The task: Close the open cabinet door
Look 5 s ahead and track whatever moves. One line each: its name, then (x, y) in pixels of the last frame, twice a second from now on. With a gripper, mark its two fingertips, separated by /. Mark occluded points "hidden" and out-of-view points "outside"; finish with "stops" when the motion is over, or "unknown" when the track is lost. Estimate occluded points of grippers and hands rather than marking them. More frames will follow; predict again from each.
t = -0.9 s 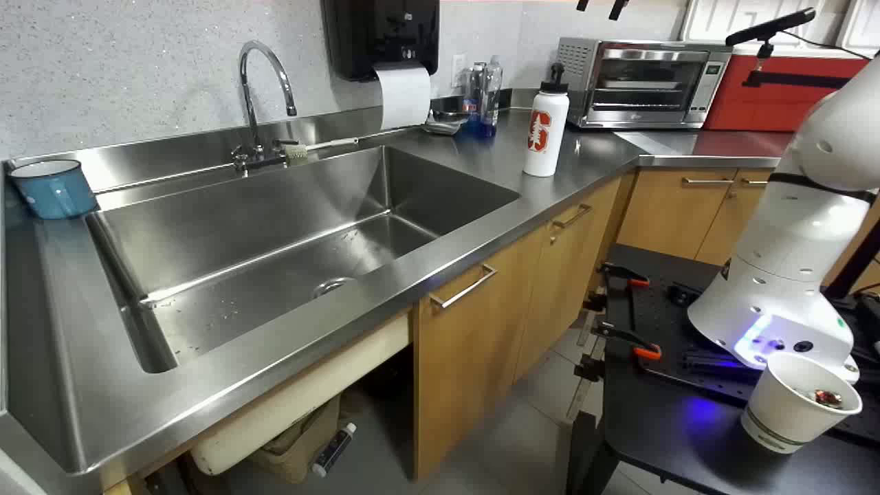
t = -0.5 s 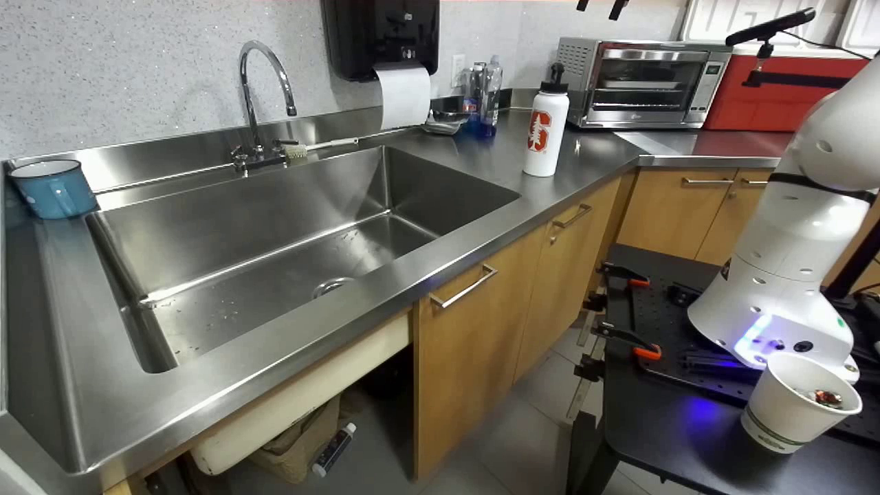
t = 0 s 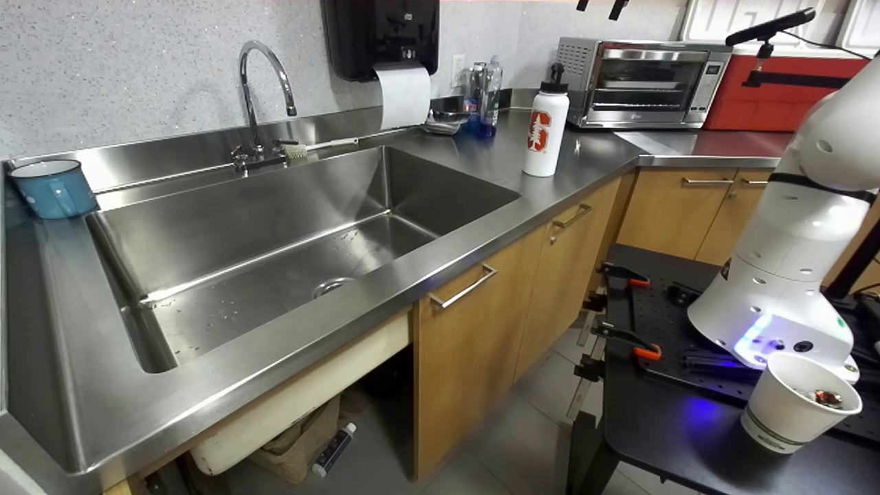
gripper: (611, 18)/(582, 9) (606, 17)/(578, 8) (569, 21)/(551, 9) (558, 68)/(560, 57) (564, 87)/(577, 79) (536, 106)/(563, 95) (484, 229)/(540, 243) (410, 367)/(483, 406) (358, 435)/(435, 486) (359, 465)/outside outside

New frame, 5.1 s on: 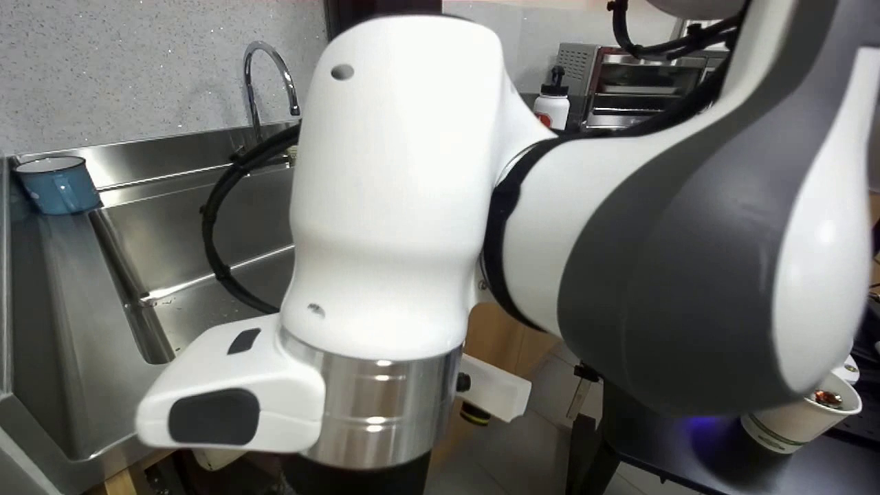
wooden cabinet door with metal handle: hidden hidden hidden hidden hidden hidden (268, 490) (313, 469) (319, 448) (314, 433) (309, 424)
gripper: outside outside outside outside outside outside outside (399, 456)/(400, 456) (410, 388)/(410, 388) (414, 342)/(414, 342) (401, 332)/(401, 332)

